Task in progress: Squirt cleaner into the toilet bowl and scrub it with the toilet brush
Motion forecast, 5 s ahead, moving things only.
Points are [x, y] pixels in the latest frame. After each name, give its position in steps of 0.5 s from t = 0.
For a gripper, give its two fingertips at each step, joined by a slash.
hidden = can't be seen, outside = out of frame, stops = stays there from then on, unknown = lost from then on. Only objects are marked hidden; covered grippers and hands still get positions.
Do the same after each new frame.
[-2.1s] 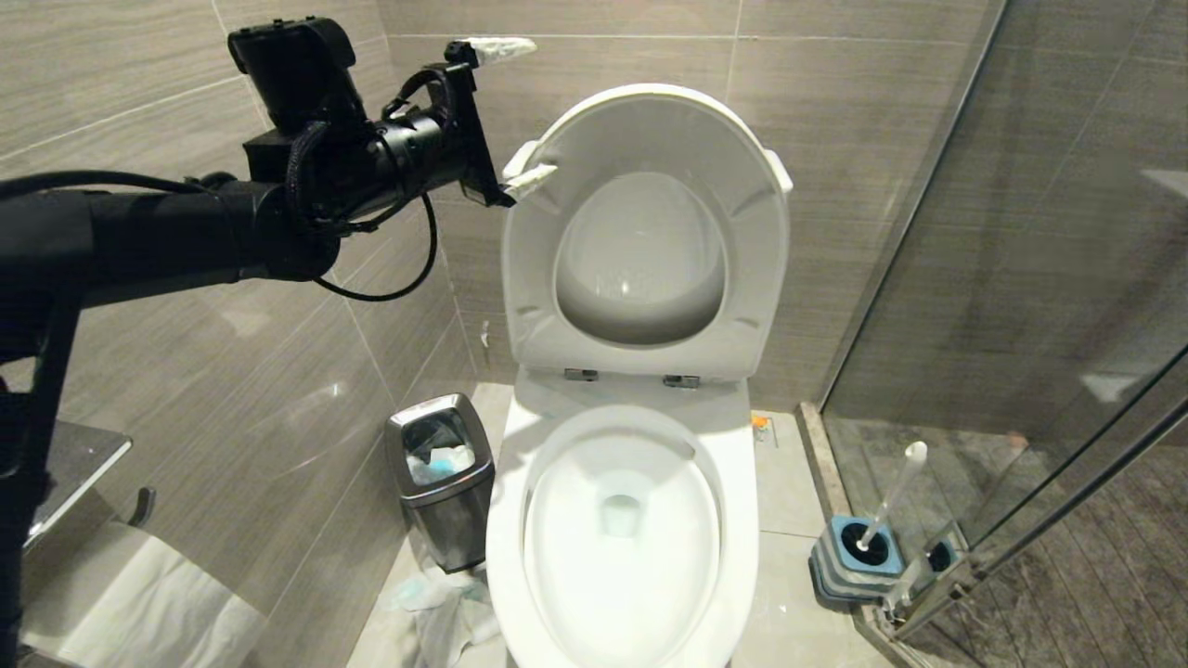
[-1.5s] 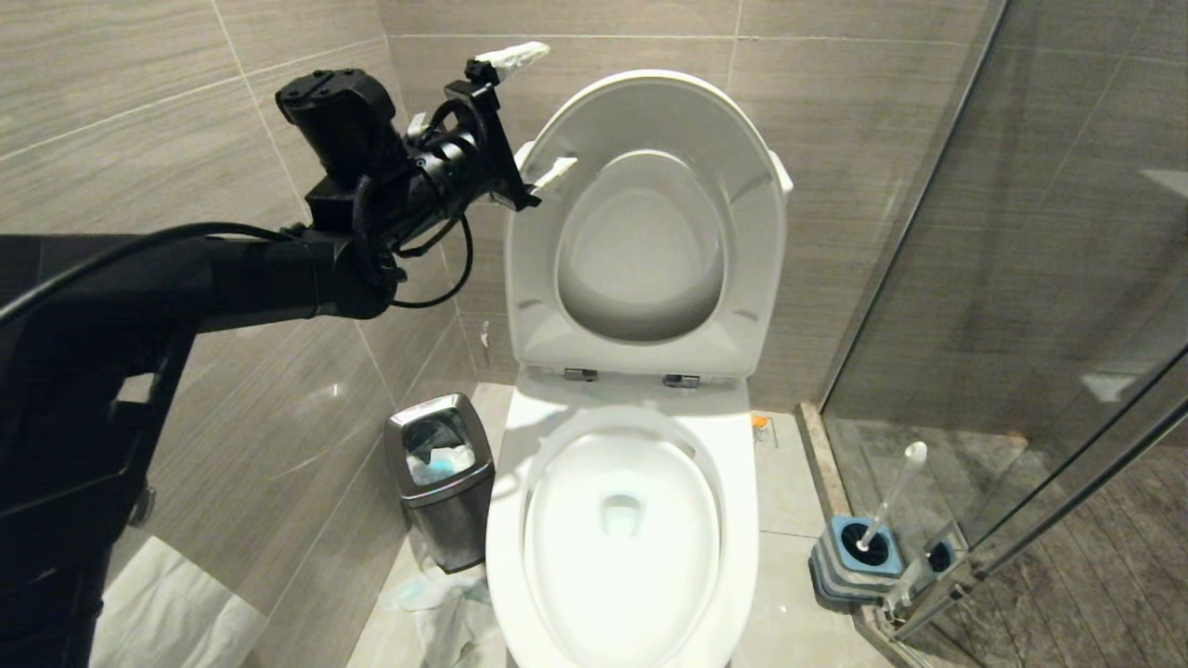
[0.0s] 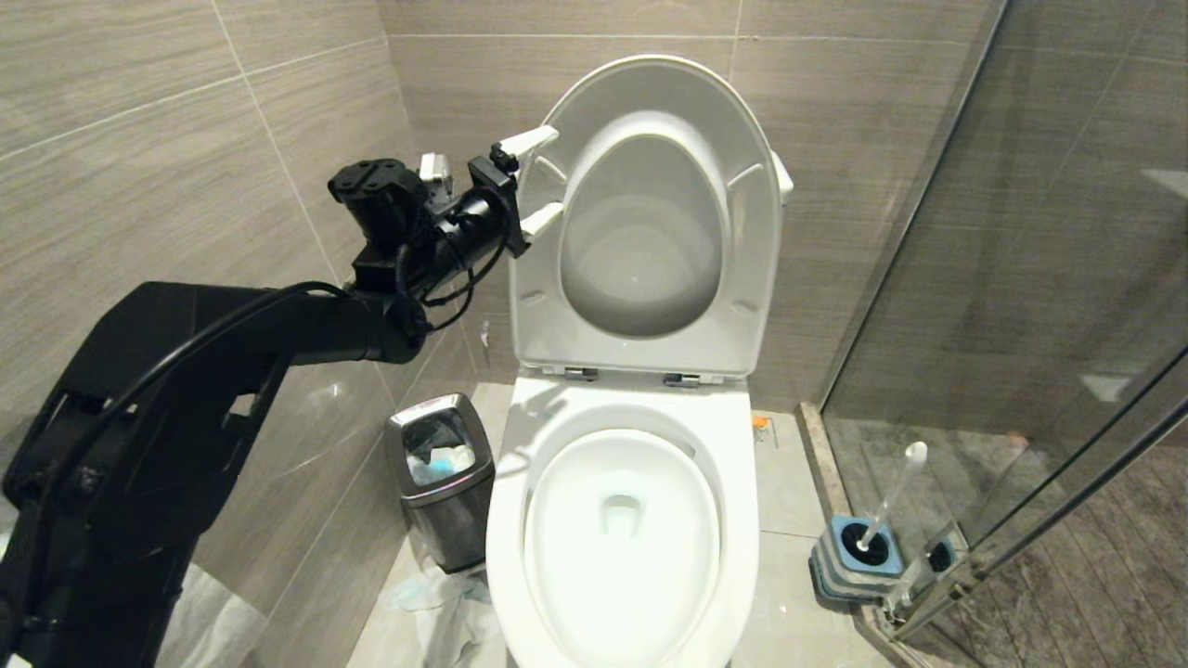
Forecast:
white toilet seat: [644, 219] [644, 218] [644, 219] [644, 219] [644, 221] [644, 221] [644, 221] [644, 251] [644, 289] [642, 319] [641, 336]
robot's left gripper: [576, 209]/[571, 134] [571, 207]/[576, 140] [574, 186]/[587, 134] [578, 178]/[582, 167] [557, 185]/[558, 183] [559, 208]/[560, 207] [544, 167]/[544, 166] [538, 121]/[539, 120] [535, 101]/[536, 100] [390, 173]/[391, 172] [367, 390]/[368, 388]

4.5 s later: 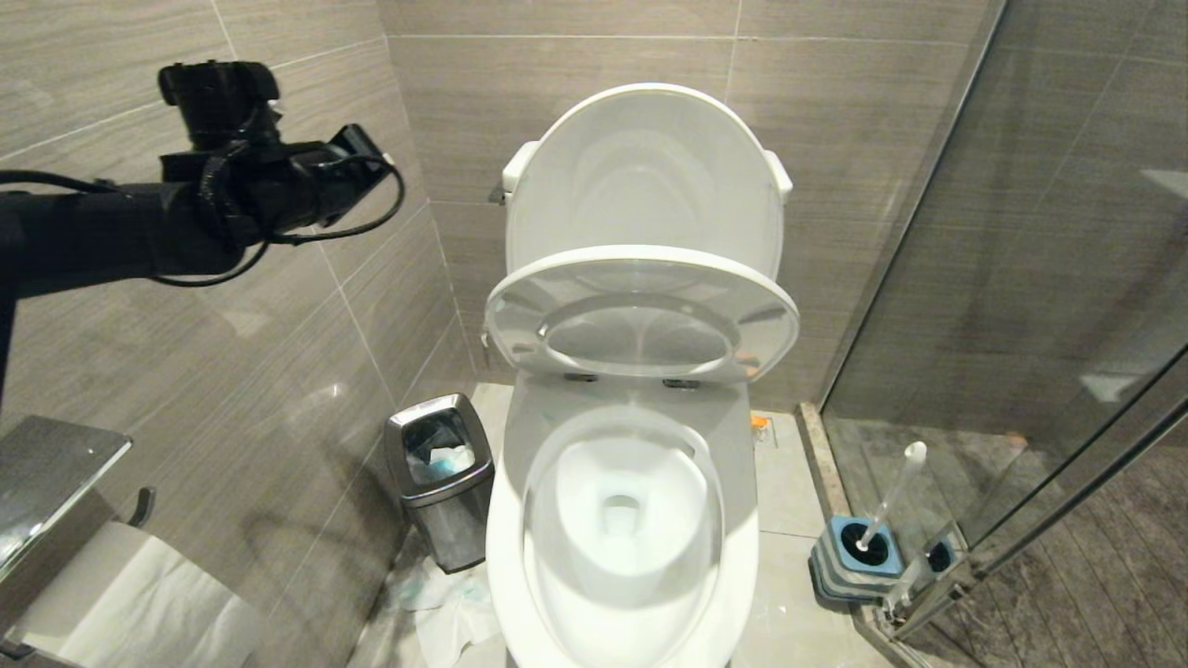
white toilet seat: [642, 317] [641, 335] [640, 353] [639, 370] [641, 353] [643, 313] [645, 267] [646, 232] stops
robot's left gripper: [403, 161]/[405, 160] [362, 379]/[363, 378] [409, 449]/[411, 448] [469, 439]/[470, 438] [535, 402]/[536, 400] [549, 325]/[549, 323] [544, 268]/[544, 266] [542, 216]/[542, 215] [555, 208]/[556, 206] [557, 229]/[558, 228] [562, 256]/[563, 255]

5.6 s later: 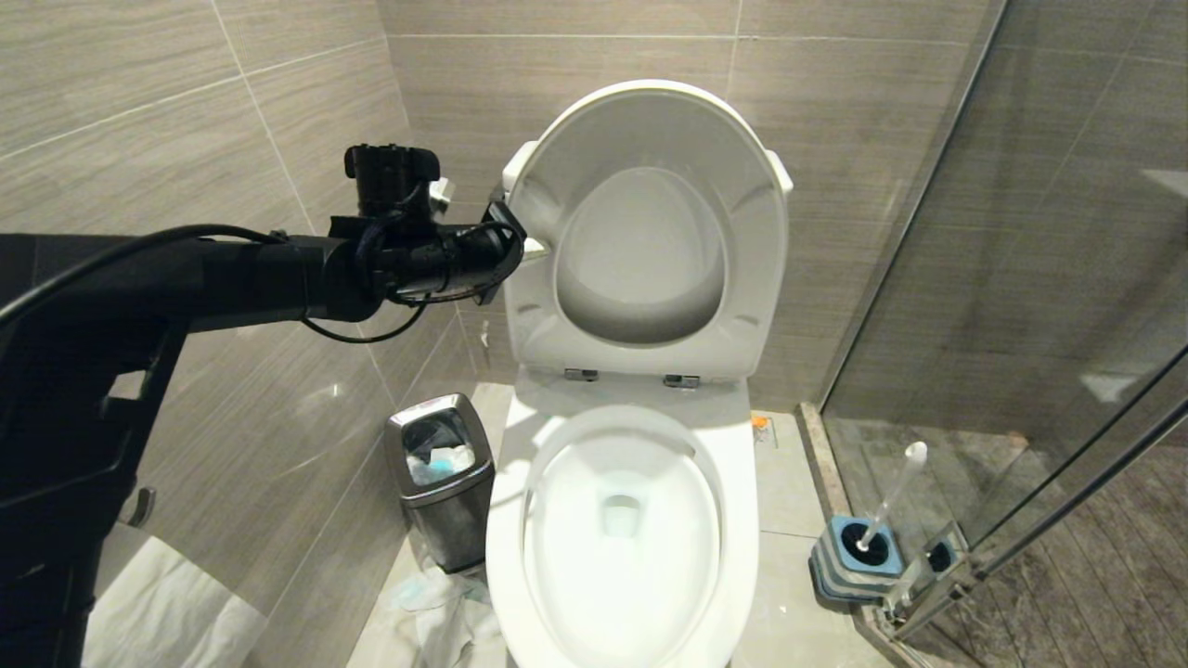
white toilet seat: [646, 236] [647, 220] [652, 187] [653, 172] [653, 162] stops
white toilet lid: [646, 228] [647, 213] [652, 181] [653, 166] stops
robot's left gripper: [563, 250]/[564, 249] [570, 246]/[571, 244] [572, 246]/[573, 245] [564, 236]/[565, 234] [541, 171]/[542, 169] [553, 161]/[554, 160] [564, 157]/[565, 156] [570, 185]/[571, 184] [575, 205]/[576, 205] [576, 220]/[577, 219] [571, 234]/[572, 233]

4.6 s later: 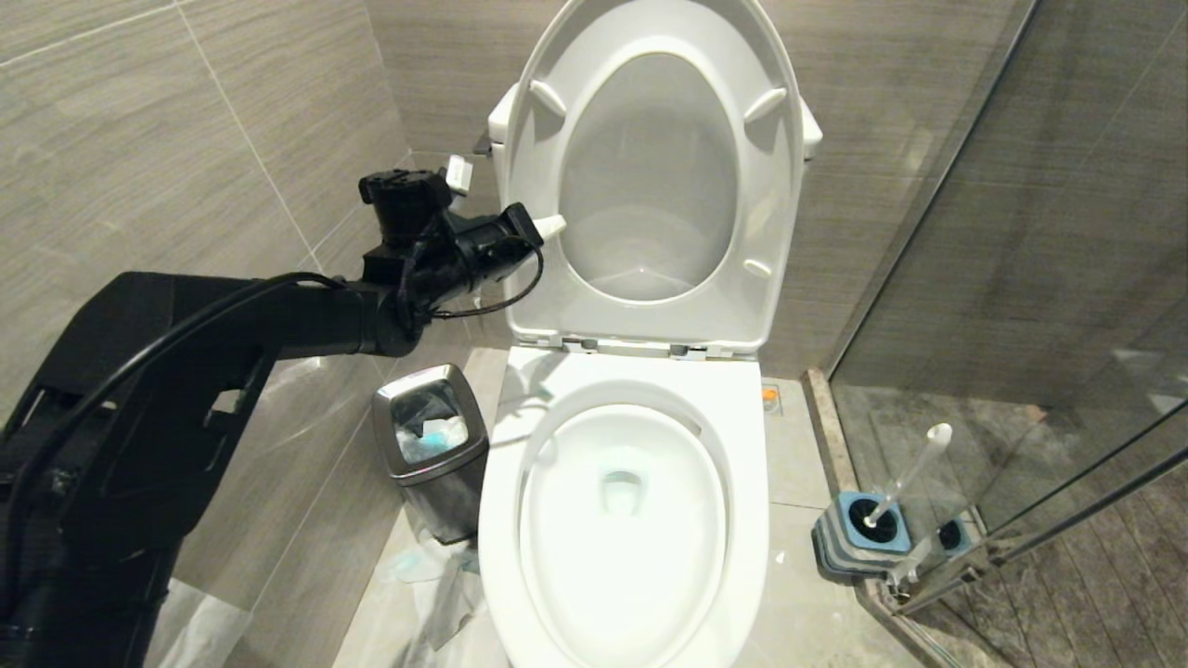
robot's left gripper: [576, 223]/[577, 222] [569, 236]/[570, 235] [567, 239]/[568, 238] [563, 252]/[564, 252] [554, 245]/[555, 245] [542, 209]/[543, 208] [529, 150]/[530, 149] [483, 53]/[484, 52] outside [152, 34]/[154, 31] outside/[2, 5]

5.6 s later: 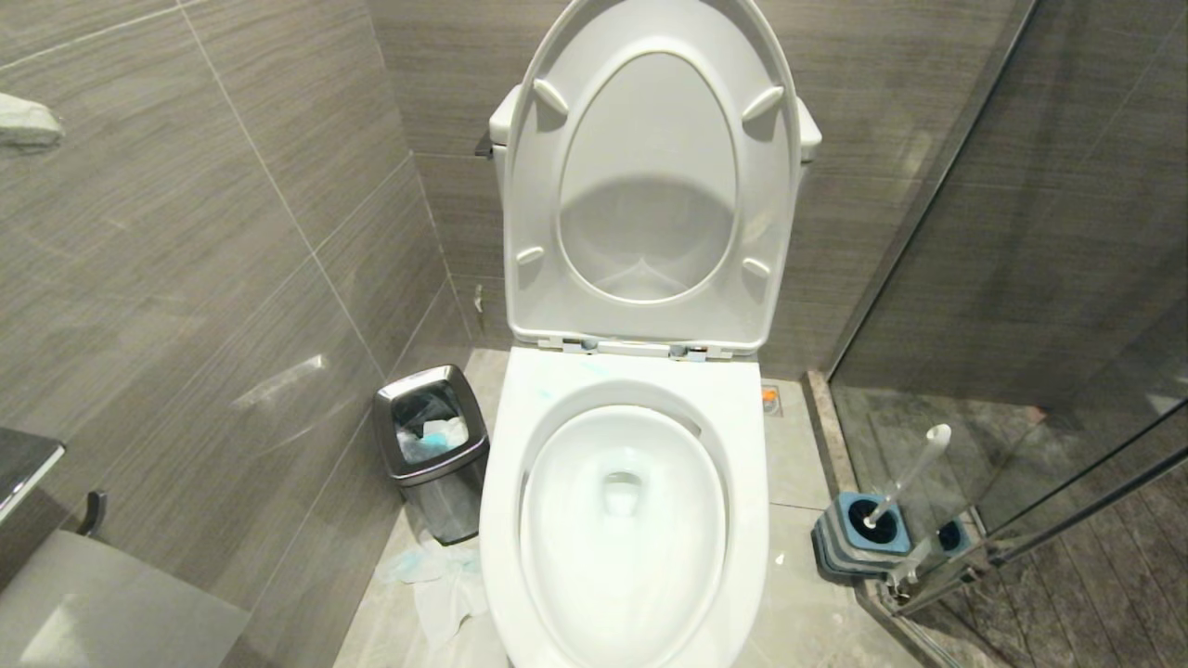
robot's left gripper: [48, 122]/[50, 119] outside outside outside outside outside outside outside outside outside outside

